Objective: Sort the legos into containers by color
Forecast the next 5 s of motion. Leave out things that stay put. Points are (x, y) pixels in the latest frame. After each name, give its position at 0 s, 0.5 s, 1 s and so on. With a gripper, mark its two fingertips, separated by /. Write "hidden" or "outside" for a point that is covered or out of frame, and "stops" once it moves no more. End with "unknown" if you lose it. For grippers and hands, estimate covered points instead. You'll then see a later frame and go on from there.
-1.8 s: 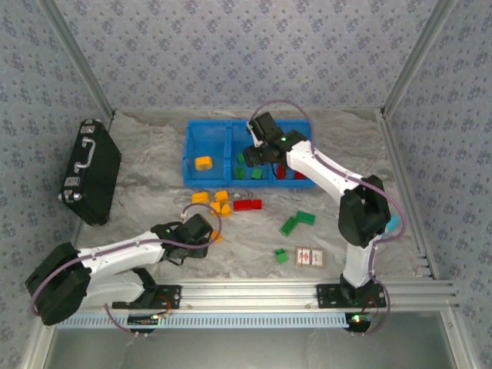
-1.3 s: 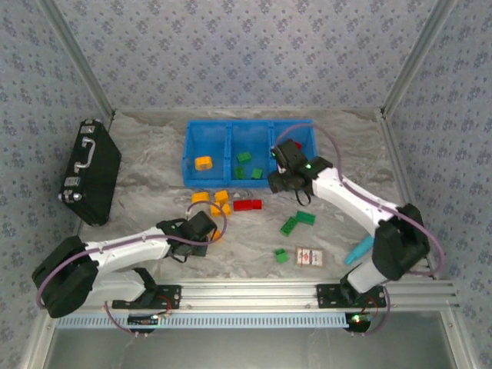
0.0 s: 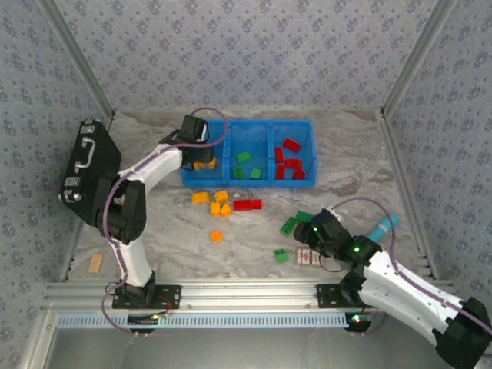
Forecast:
long green lego brick: (289, 225) (289, 225) (289, 225) hidden hidden hidden hidden (250, 163) stops
robot's left gripper: (194, 152)/(207, 153) (189, 137)/(205, 139) (167, 135)/(187, 141) (162, 166)/(182, 172) (162, 193)/(181, 198) (169, 207)/(186, 209) (187, 235)/(205, 234) (199, 236)/(219, 235) (207, 237)/(227, 234) (212, 238)/(221, 237) (209, 219)/(217, 220)
robot's right gripper: (298, 231)/(313, 239) (287, 223)/(304, 230) (280, 222)/(298, 229) (285, 224)/(293, 227) (269, 198)/(277, 198) (250, 161)/(257, 160) (244, 158)/(256, 156) (247, 161)/(261, 158) (265, 160)/(280, 156) (278, 162)/(292, 159) (285, 193)/(300, 191)

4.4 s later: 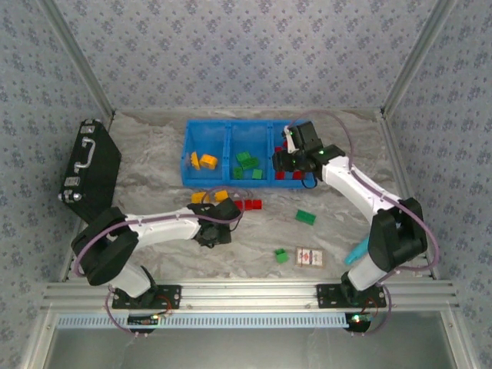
robot's left gripper: (212, 239)/(224, 237) (211, 229)/(219, 229) (191, 163)/(199, 163) (199, 162)/(209, 161) (198, 157)/(213, 157) (187, 141)/(204, 141) (173, 171)/(190, 172) (163, 199)/(181, 198) (173, 215)/(191, 214) (174, 213)/(195, 210) (185, 198)/(209, 197)
robot's right gripper: (277, 161)/(292, 159) (283, 185)/(298, 183) (279, 224)/(294, 222) (275, 244)/(292, 241) (276, 254)/(293, 250) (281, 256)/(291, 253) (269, 242)/(276, 240) (249, 185)/(256, 183) (239, 165)/(247, 162) (237, 163)/(249, 158) (247, 164)/(260, 159)

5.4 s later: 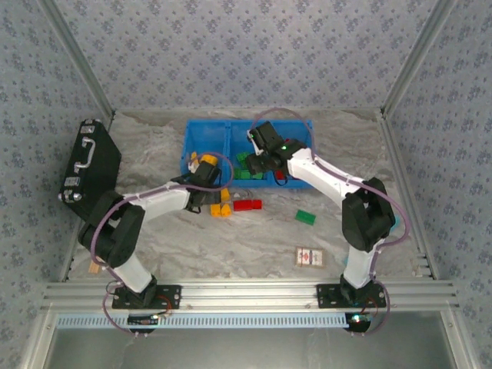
robot's left gripper: (189, 195)/(212, 194) (190, 193)/(211, 190) (191, 194)/(211, 190) (188, 200)/(207, 196) (187, 203)/(206, 199) (187, 204)/(205, 201) (188, 207)/(203, 203) (182, 207)/(198, 204) (189, 174)/(205, 172) (199, 152)/(215, 151) (203, 143)/(219, 142)
robot's right gripper: (253, 164)/(267, 159) (256, 165)/(270, 159) (256, 163)/(270, 157) (256, 162)/(270, 157) (256, 162)/(269, 157) (255, 160)/(269, 155) (257, 160)/(270, 155) (259, 163)/(272, 158) (266, 172)/(280, 166) (285, 201)/(301, 196) (297, 212)/(313, 210)

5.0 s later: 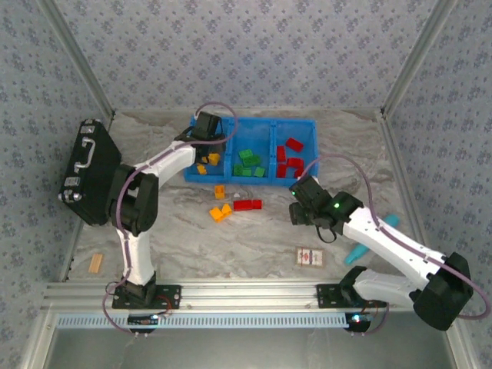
robot's left gripper: (203, 143)/(219, 142) (200, 147)/(218, 146) (198, 148)/(218, 147) (187, 129)/(211, 132) (158, 152)/(185, 160) (152, 172)/(181, 182) (150, 174)/(180, 184) (151, 174)/(180, 184) (147, 171)/(177, 180) (142, 173)/(173, 180) (143, 181)/(174, 184)
robot's right gripper: (297, 212)/(313, 210) (302, 217)/(318, 215) (304, 220)/(323, 219) (294, 219)/(315, 215) (293, 221)/(310, 207) (303, 229)/(316, 212) (305, 225)/(315, 211) (306, 225)/(311, 216) (297, 208)/(301, 200) (255, 176)/(259, 167) (249, 170)/(256, 157)

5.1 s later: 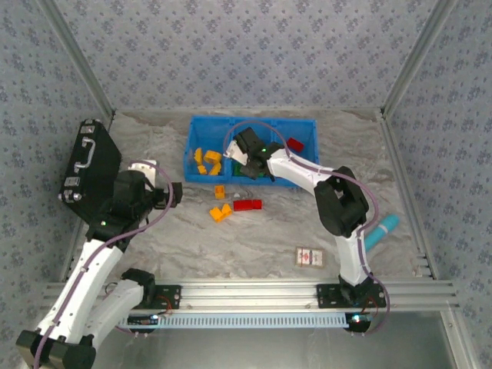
square yellow lego brick: (219, 191) (219, 191) (219, 191) (219, 191) hidden hidden hidden hidden (224, 201) stops
robot's left gripper: (145, 183)/(176, 184) (164, 201)/(191, 197) (189, 198)/(215, 197) (207, 194)/(231, 194) (212, 195)/(231, 195) (216, 196)/(227, 196) (213, 189)/(222, 190) (199, 147)/(210, 146) (203, 149)/(216, 149) (206, 178)/(226, 181) (195, 210)/(216, 217)
robot's right gripper: (249, 169)/(256, 155) (242, 164)/(257, 142) (257, 151)/(282, 130) (286, 153)/(316, 138) (286, 158)/(315, 143) (289, 162)/(314, 149) (292, 170)/(317, 157) (281, 199)/(301, 181) (279, 214)/(295, 193) (272, 219)/(285, 196) (260, 212)/(271, 187)

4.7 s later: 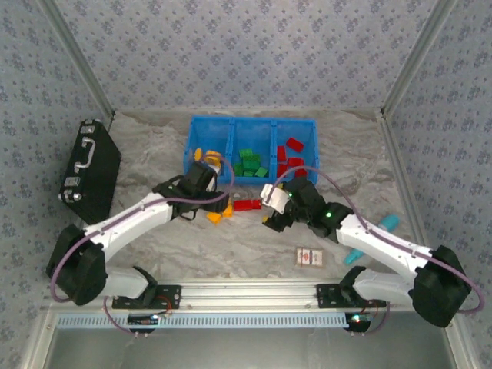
square yellow lego brick: (214, 216) hidden hidden hidden hidden hidden (208, 165) stops
robot's left gripper: (202, 194)/(222, 199) (197, 210)/(218, 218) (206, 211)/(225, 221) (212, 213)/(223, 220) (213, 204)/(223, 208) (212, 153)/(222, 156) (205, 153)/(219, 155) (196, 139)/(213, 140) (155, 130)/(178, 131) (135, 144)/(160, 144) (132, 155)/(158, 156)
robot's right gripper: (265, 216)/(276, 192) (259, 211)/(269, 186) (260, 209)/(271, 184) (262, 207)/(274, 183) (261, 208)/(273, 184) (245, 204)/(255, 182) (212, 201)/(228, 185) (209, 200)/(226, 190) (214, 205)/(231, 197) (217, 205)/(232, 198) (220, 203)/(232, 198)

